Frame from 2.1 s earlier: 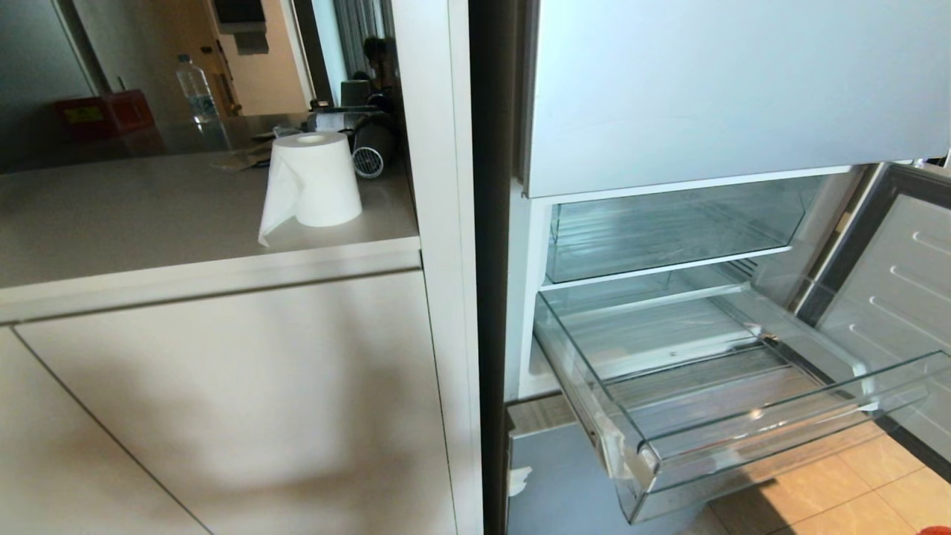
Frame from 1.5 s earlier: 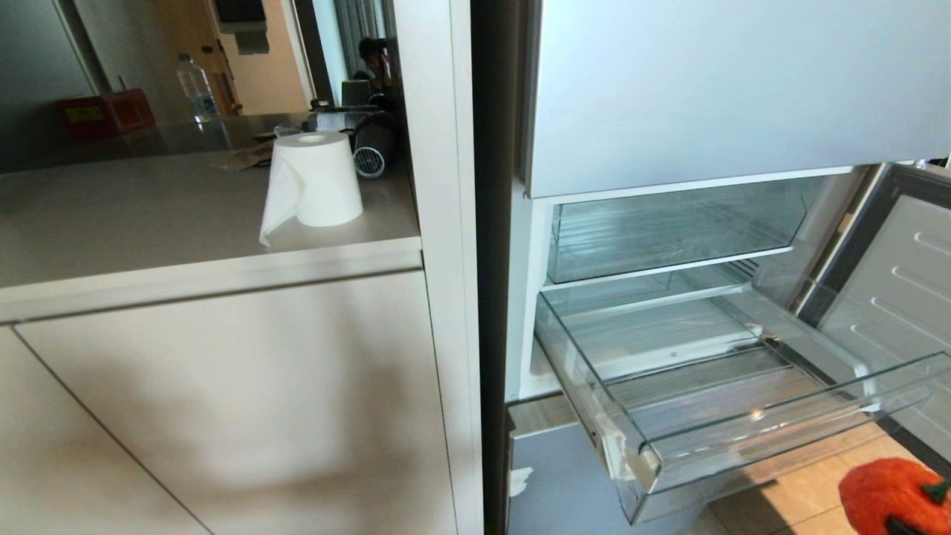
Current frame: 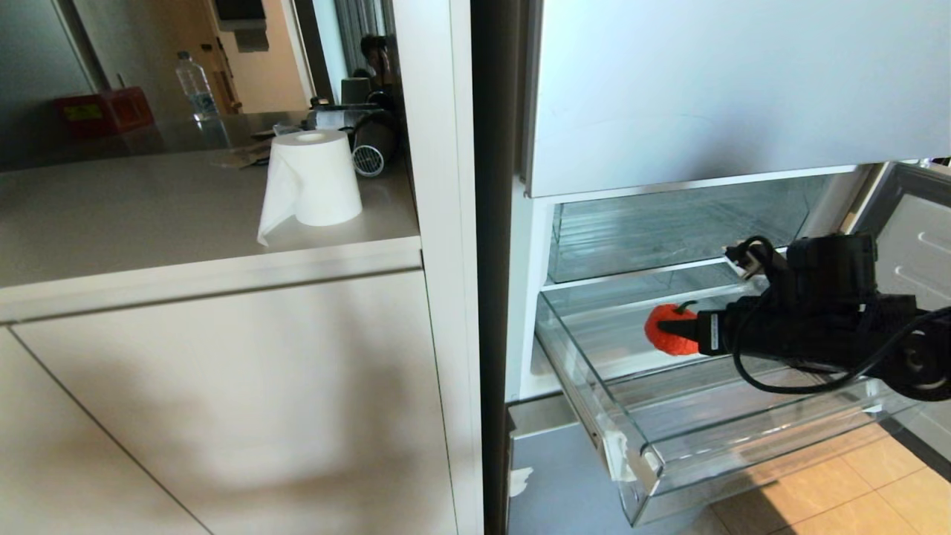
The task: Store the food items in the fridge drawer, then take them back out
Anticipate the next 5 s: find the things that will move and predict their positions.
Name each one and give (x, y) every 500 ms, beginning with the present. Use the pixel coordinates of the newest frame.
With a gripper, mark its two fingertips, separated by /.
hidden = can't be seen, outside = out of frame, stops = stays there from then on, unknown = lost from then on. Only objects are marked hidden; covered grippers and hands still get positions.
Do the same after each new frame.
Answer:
small orange pumpkin: (676, 328) (652, 345) (650, 359) (649, 361) (649, 361) (649, 361) (620, 355) (527, 346) (446, 346) (416, 350) (398, 352)
clear plastic fridge drawer: (719, 385) (719, 385) (719, 385) (719, 385) (719, 385) (719, 385) (683, 377) (573, 361) (481, 355) (449, 358) (429, 360)
silver fridge door: (921, 320) (921, 320) (921, 320) (921, 320) (921, 320) (921, 320) (899, 312) (827, 292) (761, 277) (733, 270) (716, 266)
right gripper: (655, 325)/(679, 314) (634, 342)/(657, 329) (632, 338)/(670, 322) (723, 304)/(751, 293) outside outside outside outside outside outside outside

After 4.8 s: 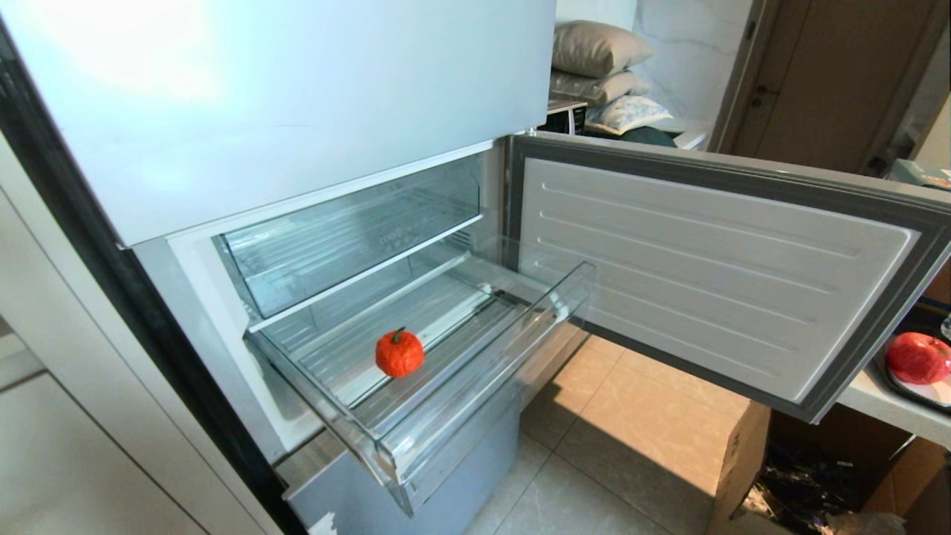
red apple: (918, 358) (918, 358) (918, 358) (918, 358) (918, 358) (918, 358) (918, 358) (918, 358) (919, 355) hidden (932, 434)
right gripper: outside outside outside outside outside (901, 355)/(949, 360) (892, 349)/(947, 358) (888, 346)/(942, 358) (889, 345)/(940, 357) outside (890, 418)/(948, 412)

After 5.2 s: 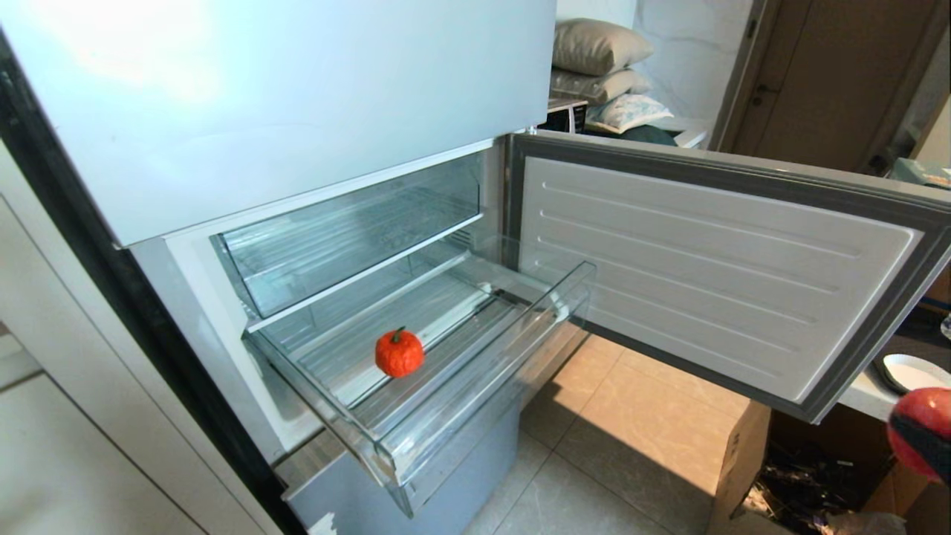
small orange pumpkin: (398, 352) (398, 352) (398, 352) (474, 344) (573, 349) (602, 352) stops
red apple: (932, 434) hidden hidden hidden hidden (944, 502) (857, 419) (736, 334) (681, 318) (658, 318) (655, 325)
clear plastic fridge drawer: (429, 360) (429, 360) (429, 360) (511, 355) (627, 366) (662, 372) stops
silver fridge door: (716, 266) (716, 266) (716, 266) (796, 284) (867, 301) (888, 307) stops
right gripper: (890, 418)/(948, 412) outside outside outside outside (902, 498)/(949, 479) (813, 413)/(864, 398) (698, 329)/(742, 318) (649, 314)/(687, 303) (631, 315)/(667, 304) (623, 316)/(667, 302)

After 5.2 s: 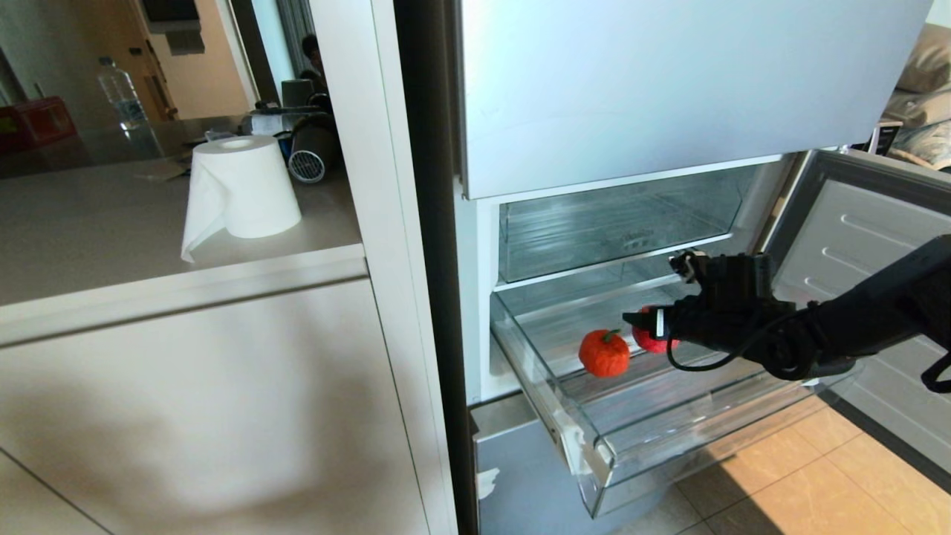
small orange pumpkin: (603, 352) (603, 352) (603, 352) (603, 352) (602, 351) (594, 343) (563, 307) (538, 279) stops
red apple: (655, 328) (655, 328) (655, 328) (655, 328) (653, 328) (644, 321) (608, 289) (580, 264) stops
clear plastic fridge drawer: (663, 373) (663, 373) (663, 373) (663, 373) (660, 371) (650, 362) (614, 325) (597, 297) stops
right gripper: (621, 317)/(669, 300) (653, 286)/(696, 278) (771, 390)/(796, 384) (862, 481)/(872, 477) (798, 436)/(808, 432) (734, 391)/(742, 386) (670, 353)/(677, 349) (646, 348)/(653, 344) (729, 391)/(736, 387) (879, 499)/(887, 494) outside

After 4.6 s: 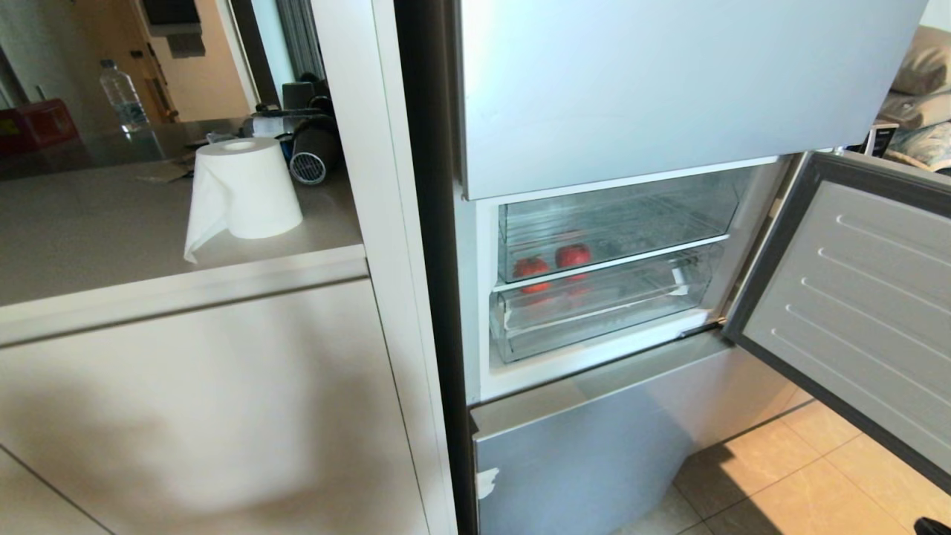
small orange pumpkin: (532, 275) (532, 275) (489, 276) (400, 283) (333, 295) (316, 299) stops
red apple: (574, 262) (574, 262) (530, 259) (440, 261) (373, 270) (357, 272) stops
clear plastic fridge drawer: (593, 293) (593, 293) (546, 291) (451, 292) (383, 302) (366, 305) stops
silver fridge door: (889, 308) (889, 308) (851, 297) (784, 283) (729, 271) (715, 267) (715, 267) (716, 267) (717, 267) (718, 269) (720, 285)

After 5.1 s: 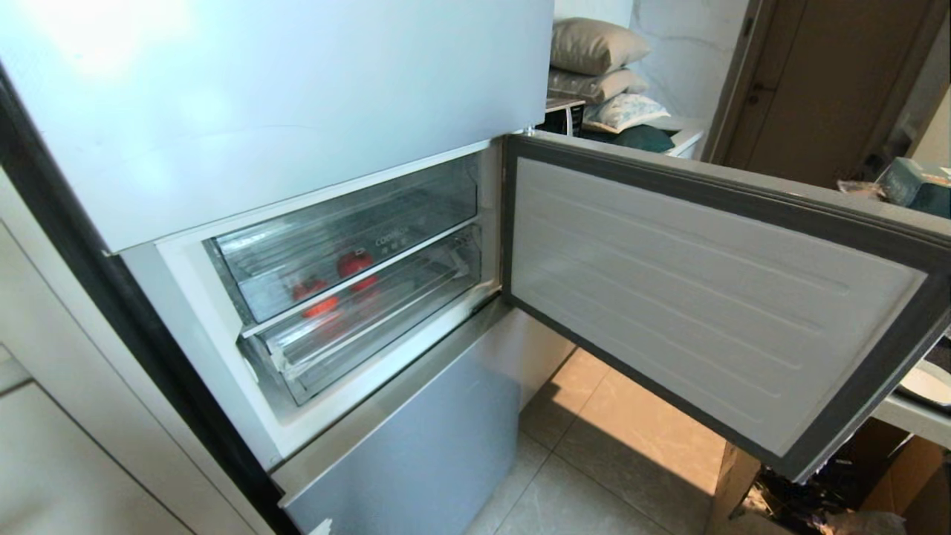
silver fridge door: (721, 290) (710, 323) (688, 346) (656, 353) (572, 354) (484, 354) (416, 352) (394, 338) (347, 306) (340, 302) (340, 302)
right gripper: outside outside outside (697, 288)/(704, 284) (609, 285)/(616, 280) (515, 281)/(521, 276) (445, 276)/(450, 271) (432, 270)/(437, 266) (404, 269)/(408, 265) (495, 283)/(502, 277) (818, 437)/(825, 430)

